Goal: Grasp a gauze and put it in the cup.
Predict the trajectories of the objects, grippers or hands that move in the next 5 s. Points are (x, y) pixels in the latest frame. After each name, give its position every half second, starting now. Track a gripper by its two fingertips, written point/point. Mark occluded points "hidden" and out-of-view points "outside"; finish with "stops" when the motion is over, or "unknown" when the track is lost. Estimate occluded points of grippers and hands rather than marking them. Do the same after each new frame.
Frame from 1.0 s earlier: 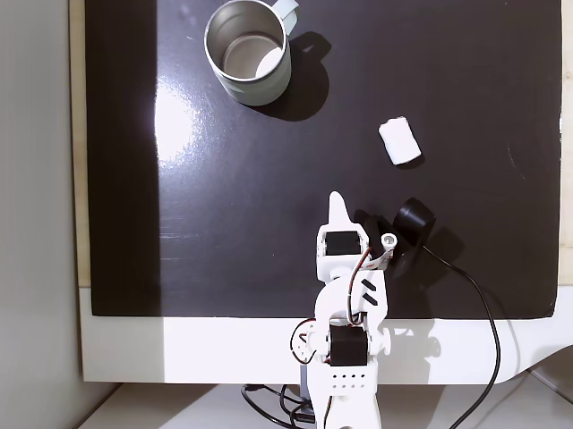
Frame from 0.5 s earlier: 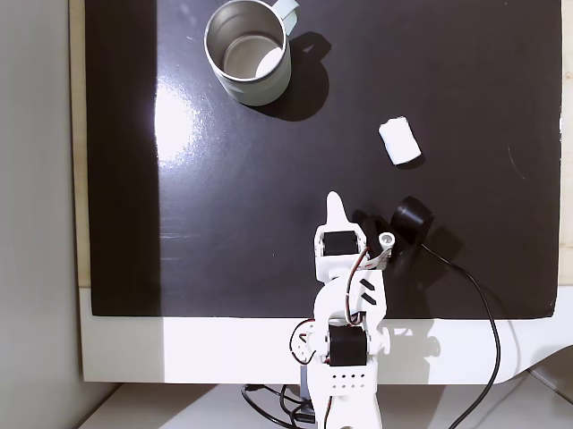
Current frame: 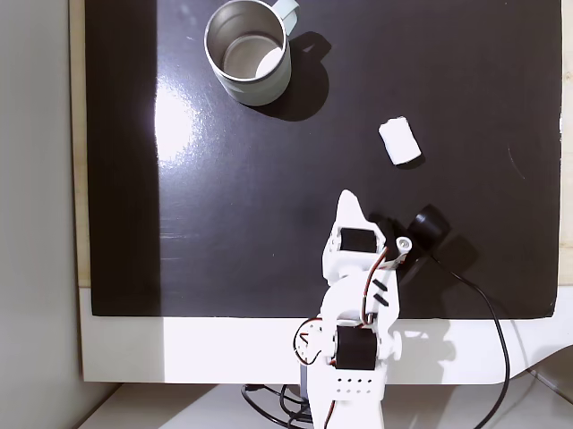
white folded gauze: (399, 140) (399, 140) (399, 140) (398, 141) (396, 143) (390, 135) (380, 114) (369, 93) (323, 64) (271, 44) (247, 43)
gripper: (349, 192)/(349, 192) (391, 156)/(410, 139) (393, 148)/(429, 124) (388, 150)/(422, 127) (388, 156)/(407, 145) (396, 154)/(401, 151) (407, 148)/(413, 145) (392, 117)/(398, 112) (323, 60)/(328, 53) (267, 43)/(269, 36) (225, 55)/(227, 48)

